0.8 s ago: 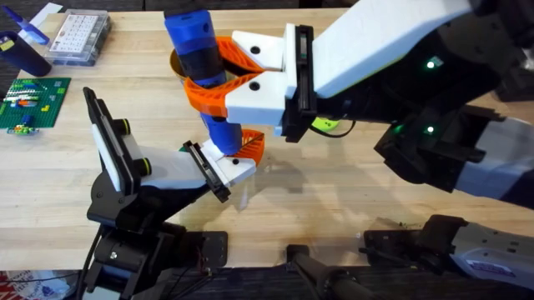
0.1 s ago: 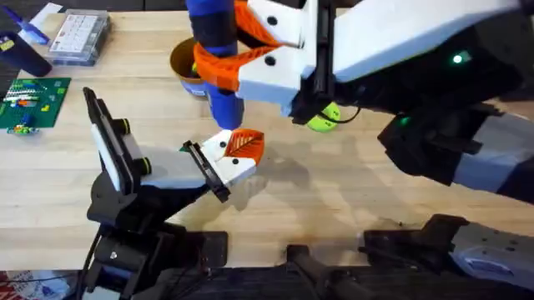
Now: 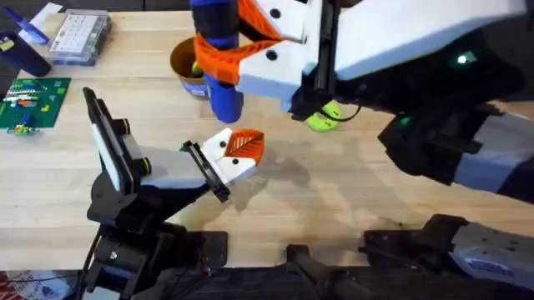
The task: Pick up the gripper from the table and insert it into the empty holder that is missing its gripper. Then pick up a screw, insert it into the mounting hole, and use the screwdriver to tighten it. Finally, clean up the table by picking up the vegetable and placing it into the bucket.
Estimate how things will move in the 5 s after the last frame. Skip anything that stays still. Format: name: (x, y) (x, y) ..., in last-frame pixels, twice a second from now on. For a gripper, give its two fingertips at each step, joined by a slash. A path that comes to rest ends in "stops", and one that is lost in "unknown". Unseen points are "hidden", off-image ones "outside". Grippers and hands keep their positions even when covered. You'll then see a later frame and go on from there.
blue electric screwdriver: (219, 47) (224, 25) (222, 38) (220, 52) (214, 53) (208, 60) (206, 63) (206, 64) (206, 59) (207, 51) (207, 46)
robot's right gripper: (199, 24)/(199, 22) outside outside outside (191, 9)/(191, 8) (182, 24)/(182, 24) (183, 30)/(183, 30) (184, 29)/(184, 29) (184, 30)/(184, 29) (183, 26)/(183, 25) outside

